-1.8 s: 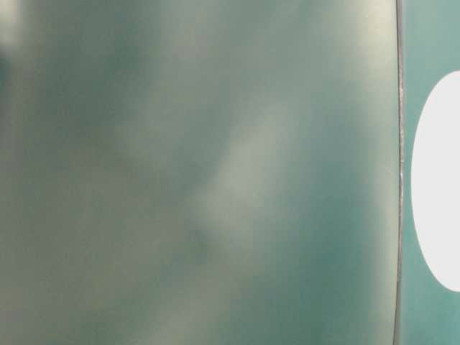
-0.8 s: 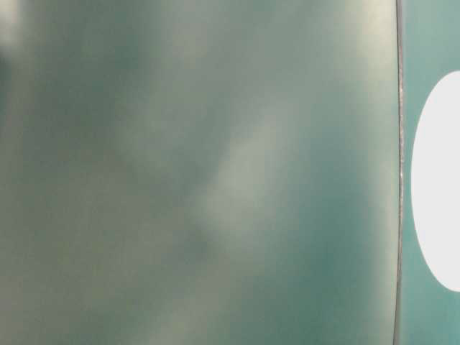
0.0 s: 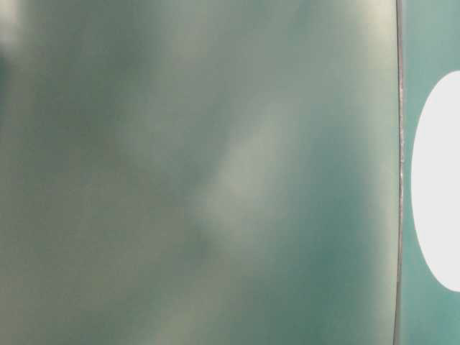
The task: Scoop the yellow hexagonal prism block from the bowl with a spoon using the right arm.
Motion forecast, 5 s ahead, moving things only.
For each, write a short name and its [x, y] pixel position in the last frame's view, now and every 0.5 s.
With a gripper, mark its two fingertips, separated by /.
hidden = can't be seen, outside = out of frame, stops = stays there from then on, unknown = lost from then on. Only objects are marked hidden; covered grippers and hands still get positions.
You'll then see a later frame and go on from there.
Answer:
red plastic spoon: hidden hidden hidden hidden hidden [426, 40] [415, 64] [413, 87] [429, 91] [435, 94] [443, 106]
robot's right gripper: outside outside outside outside outside outside [341, 4]/[333, 24] [353, 56]/[349, 64] [377, 72]/[375, 76] [382, 82]/[379, 81] [407, 90]/[401, 89]

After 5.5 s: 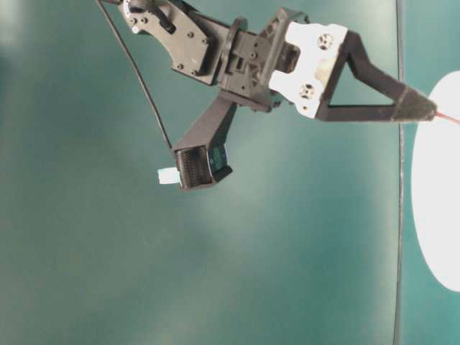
red plastic spoon: [451, 119] [451, 145] [457, 127] [454, 134] [395, 151] [353, 151] [381, 84] [393, 80] [401, 93] [420, 92] [439, 91]
robot's right gripper: [427, 118]/[418, 116] [426, 146]/[417, 140] [445, 134]/[433, 128] [441, 135]/[430, 129] [313, 151]/[316, 146] [307, 118]/[311, 116] [312, 41]/[318, 49] [311, 26]/[314, 29] [324, 67]/[325, 65] [372, 71]/[367, 68] [405, 78]/[396, 74]

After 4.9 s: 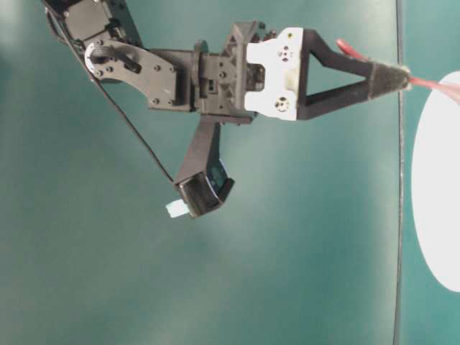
red plastic spoon: [438, 88] [442, 105] [446, 122] [449, 139] [453, 147] [454, 129] [440, 149] [420, 166] [374, 176] [360, 148] [399, 78]
white bowl: [447, 181] [447, 181] [447, 181] [446, 184] [444, 191] [447, 183] stops
robot's right gripper: [401, 78]/[393, 74] [413, 91]/[403, 85] [428, 112]/[417, 105] [426, 146]/[415, 136] [443, 161]/[430, 150] outside/[447, 142] [459, 153]/[445, 142] [386, 143]/[382, 136] [331, 139]/[332, 133] [315, 112]/[316, 108] [327, 28]/[332, 30]

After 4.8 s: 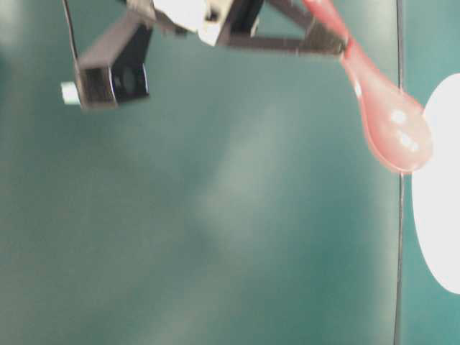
red plastic spoon: [381, 99] [433, 40] hidden hidden hidden hidden hidden hidden hidden hidden hidden
robot's right gripper: [329, 60]/[331, 59] outside outside outside outside outside outside outside outside outside outside

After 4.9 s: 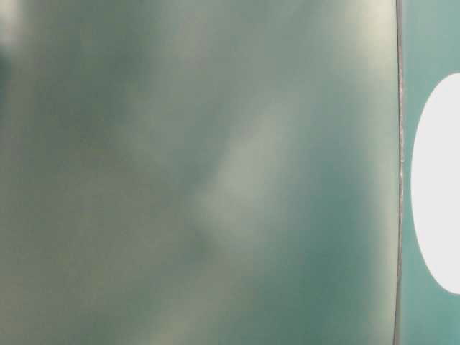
red plastic spoon: hidden hidden hidden hidden [415, 38] [373, 65] [388, 81] [410, 102] [437, 93] [451, 101] [456, 127]
robot's right gripper: outside outside outside outside outside [297, 12]/[298, 26] [337, 57]/[336, 64] [351, 89]/[350, 94] [392, 87]/[386, 93] [428, 102]/[417, 105] [448, 134]/[435, 133]

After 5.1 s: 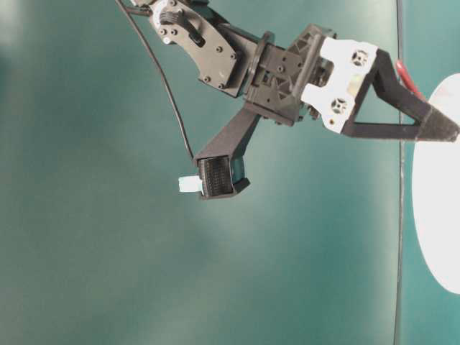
red plastic spoon: [457, 132] [457, 152] [441, 171] [397, 181] [323, 169] [283, 162] [275, 160] [267, 158] [254, 155] stops
yellow hexagonal prism block: hidden [459, 237] [448, 236] [406, 229] [327, 214] [285, 207] [277, 205] [269, 202] [256, 200] stops
robot's right gripper: [449, 142]/[435, 139] [451, 167]/[436, 161] [449, 171]/[434, 164] [365, 169]/[359, 164] [273, 145]/[277, 146] [243, 137]/[251, 138] [234, 135]/[242, 136] [234, 135]/[242, 136] [208, 126]/[219, 129] stops

